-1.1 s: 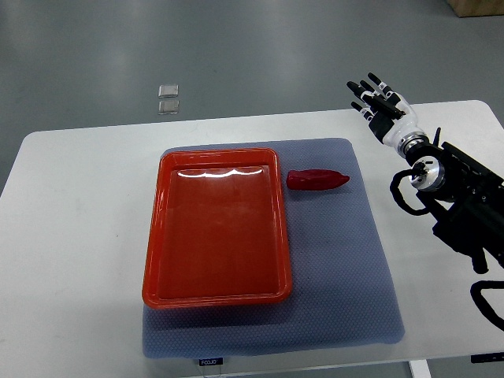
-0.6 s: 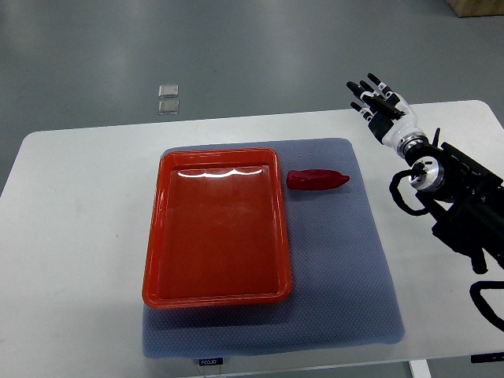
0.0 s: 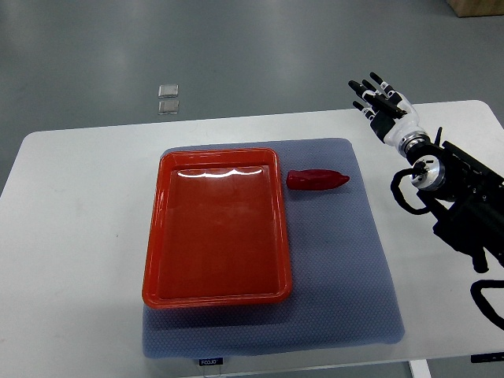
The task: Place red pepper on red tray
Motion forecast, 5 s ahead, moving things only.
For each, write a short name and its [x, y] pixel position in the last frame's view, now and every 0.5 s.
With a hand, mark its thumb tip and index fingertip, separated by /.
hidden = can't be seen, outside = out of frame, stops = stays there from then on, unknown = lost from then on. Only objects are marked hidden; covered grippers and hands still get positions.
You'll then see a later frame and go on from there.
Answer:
red pepper: [317, 180] [317, 180] [317, 180] [317, 180] [317, 180] [317, 180] [316, 181] [316, 183] [292, 176] [250, 162] [223, 185]
black and white robot hand: [365, 96]/[372, 74] [369, 93]/[376, 71] [336, 105]/[336, 67] [320, 148]/[303, 100] [328, 184]/[298, 143] [333, 193]/[308, 154] [329, 194]/[308, 162] [321, 193]/[305, 171] [295, 184]/[279, 166] [254, 169]/[239, 151] [227, 192]/[212, 174]

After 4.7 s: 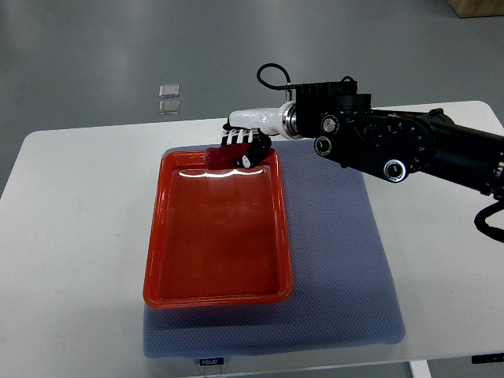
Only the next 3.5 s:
red pepper: [234, 156] [215, 203] [213, 205] stops
black and white robot hand: [239, 164]/[223, 146] [220, 210]/[204, 192] [221, 166]/[211, 137] [222, 120]/[218, 80] [244, 76]/[244, 28] [338, 45]/[337, 7] [361, 61]/[364, 31] [380, 75]/[387, 50]

